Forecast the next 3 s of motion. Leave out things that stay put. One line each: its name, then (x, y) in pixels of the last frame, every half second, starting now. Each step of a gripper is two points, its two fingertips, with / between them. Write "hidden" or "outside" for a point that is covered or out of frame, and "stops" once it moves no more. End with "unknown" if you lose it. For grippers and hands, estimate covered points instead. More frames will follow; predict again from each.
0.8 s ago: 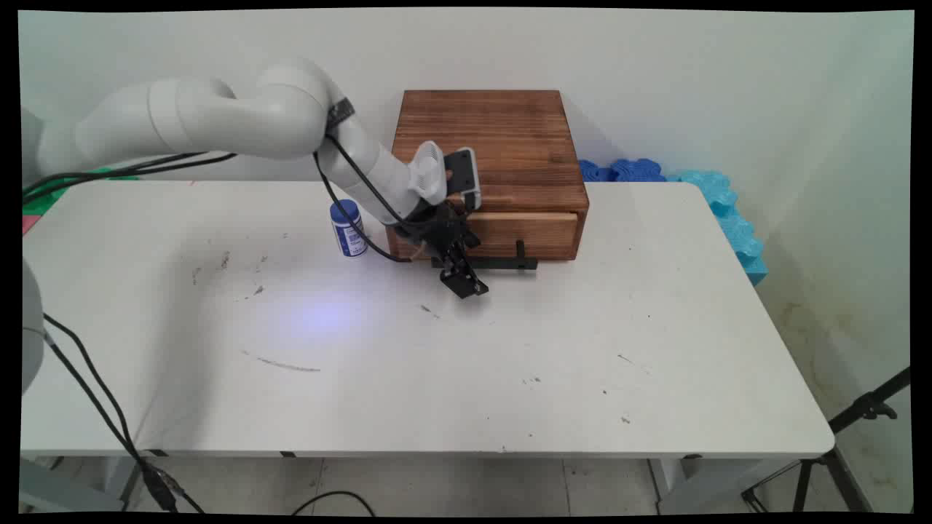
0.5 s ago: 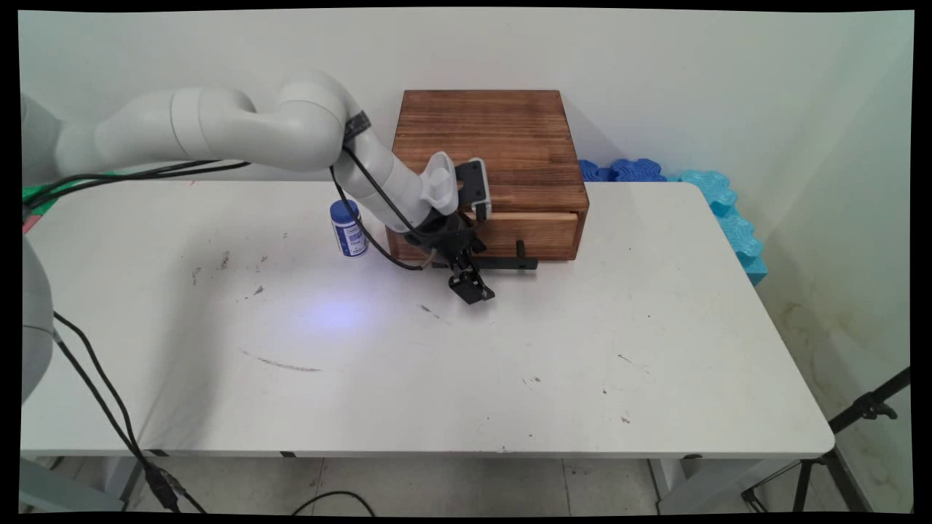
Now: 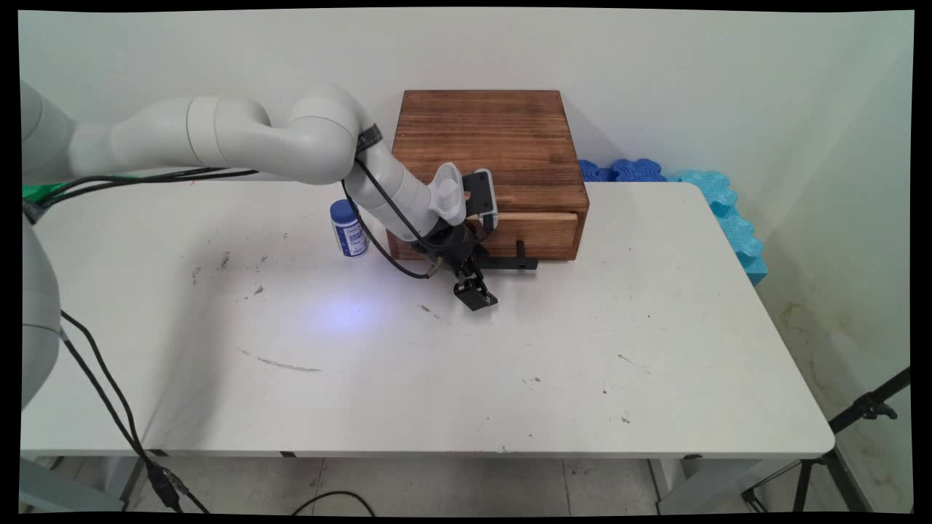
wooden drawer with black handle: (485, 194) (485, 198) (485, 210) (486, 224) (487, 241) (489, 260) (490, 280)
small blue box: hidden hidden hidden (485, 233) (485, 244) (485, 266) (485, 287)
yellow and black wrapper: hidden hidden hidden (518, 218) (519, 228) (521, 246) (522, 265)
black robot gripper: (495, 303)/(488, 258) (496, 312)/(489, 266) (499, 332)/(491, 282) (502, 352)/(493, 299) (503, 377)/(493, 321) (501, 407)/(491, 347) (499, 436)/(490, 374)

